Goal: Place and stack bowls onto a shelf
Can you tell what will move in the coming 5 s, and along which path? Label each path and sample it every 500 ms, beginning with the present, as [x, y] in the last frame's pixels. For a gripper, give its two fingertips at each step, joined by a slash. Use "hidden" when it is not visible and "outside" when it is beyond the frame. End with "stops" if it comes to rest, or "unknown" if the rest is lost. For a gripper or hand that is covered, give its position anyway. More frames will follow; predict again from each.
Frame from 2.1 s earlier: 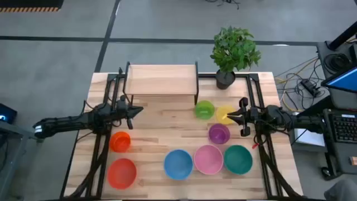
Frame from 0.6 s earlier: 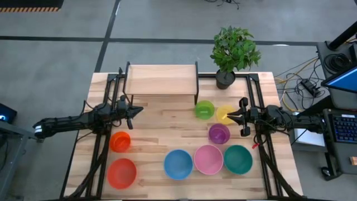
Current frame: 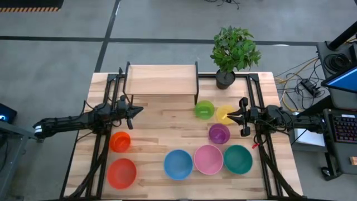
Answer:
robot's left gripper: [143, 108]/[143, 108] [139, 103]/[139, 103] [137, 106]/[137, 106] [148, 105]/[148, 105] [157, 107]/[157, 107] [151, 101]/[151, 101] [154, 111]/[154, 111] [155, 116]/[155, 116] stops
robot's right gripper: [225, 118]/[225, 117] [225, 115]/[225, 114] [226, 115]/[225, 114] [218, 115]/[218, 114] [209, 116]/[209, 115] [204, 125]/[204, 124] [200, 139]/[200, 137] [202, 149]/[202, 147] stops

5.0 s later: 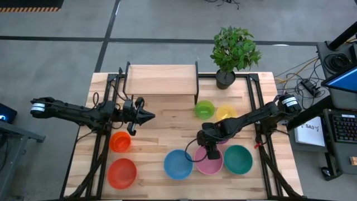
pink bowl: [209, 160] [197, 130] [186, 101] [174, 71] [157, 74] [159, 77] [162, 77] [162, 78] [161, 78] [161, 78] [155, 78]
robot's left gripper: [155, 116]/[155, 116] [155, 115]/[155, 115] [154, 114]/[154, 114] [143, 109]/[143, 109] [137, 110]/[137, 110] [132, 108]/[132, 108] [126, 106]/[126, 106] [125, 105]/[125, 105] [125, 105]/[125, 105] [127, 101]/[127, 101] [129, 98]/[129, 98]
robot's right gripper: [203, 148]/[203, 145] [204, 146]/[204, 146] [188, 118]/[188, 118] [181, 62]/[181, 62] [162, 65]/[162, 65] [166, 67]/[166, 67] [170, 67]/[170, 67] [171, 69]/[171, 68] [168, 64]/[171, 62] [177, 72]/[177, 71] [171, 78]/[171, 78]

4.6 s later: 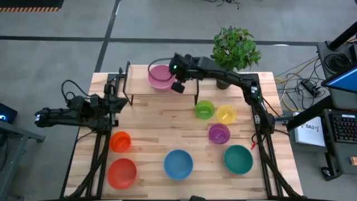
pink bowl: [161, 78] [154, 78] [146, 77] [143, 77] stops
robot's left gripper: [129, 99]/[129, 99] [129, 98]/[129, 98] [130, 98]/[130, 98] [142, 106]/[142, 106] [147, 109]/[147, 109] [161, 117]/[161, 117] [155, 131]/[155, 131] [152, 145]/[152, 145] [137, 145]/[137, 145] [128, 140]/[132, 142] [129, 143]/[133, 145]
robot's right gripper: [178, 75]/[178, 74] [168, 77]/[168, 77] [163, 79]/[163, 79] [163, 93]/[163, 93] [180, 105]/[180, 105] [200, 119]/[200, 119] [207, 118]/[207, 118] stops

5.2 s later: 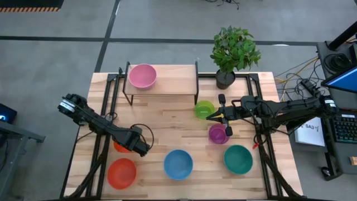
small orange bowl: [124, 142] [127, 142] [148, 126] [167, 95] [171, 77] [174, 74] [176, 76] [177, 76] [177, 74] stops
robot's left gripper: [132, 144]/[136, 146] [134, 145]/[134, 145] [156, 140]/[156, 140] [172, 103]/[172, 103] [176, 84]/[176, 84] [177, 86]/[177, 86] [176, 84]/[177, 86] [174, 79]/[176, 83] [178, 87]/[178, 89] [181, 93]/[181, 93] [172, 126]/[172, 126]

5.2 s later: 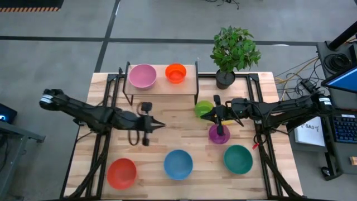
robot's left gripper: [165, 125]/[165, 125] [149, 117]/[149, 117] [145, 112]/[145, 112] [145, 107]/[145, 107] [144, 106]/[144, 106] [144, 106]/[144, 106] [144, 106]/[144, 106] [144, 106]/[144, 106] [145, 105]/[145, 105] [149, 109]/[149, 109] [148, 108]/[148, 108]
robot's right gripper: [200, 117]/[200, 117] [197, 114]/[197, 114] [194, 119]/[194, 119] [196, 117]/[197, 117] [196, 116]/[199, 112] [197, 119]/[200, 114] [199, 117]/[199, 117] [197, 122]/[197, 122] [190, 124]/[190, 124] [181, 125]/[181, 125] [175, 94]/[175, 94]

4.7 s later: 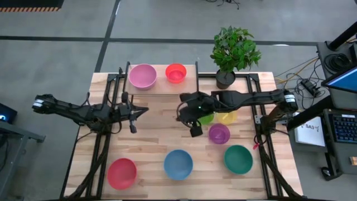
small lime green bowl: [204, 115] [204, 115] [204, 115] [204, 115] [205, 113] [192, 111] [179, 106] [178, 89] [177, 72] [176, 66] [176, 68]
robot's left gripper: [149, 108]/[149, 108] [148, 108]/[148, 108] [146, 106]/[146, 106] [145, 103]/[145, 103] stops
robot's right gripper: [176, 119]/[176, 119] [177, 87]/[177, 87] [190, 110]/[190, 108] [198, 123]/[199, 117] [198, 123]/[199, 119] [194, 124]/[194, 124] [176, 115]/[176, 115] [171, 92]/[171, 92] [175, 76]/[175, 76] stops

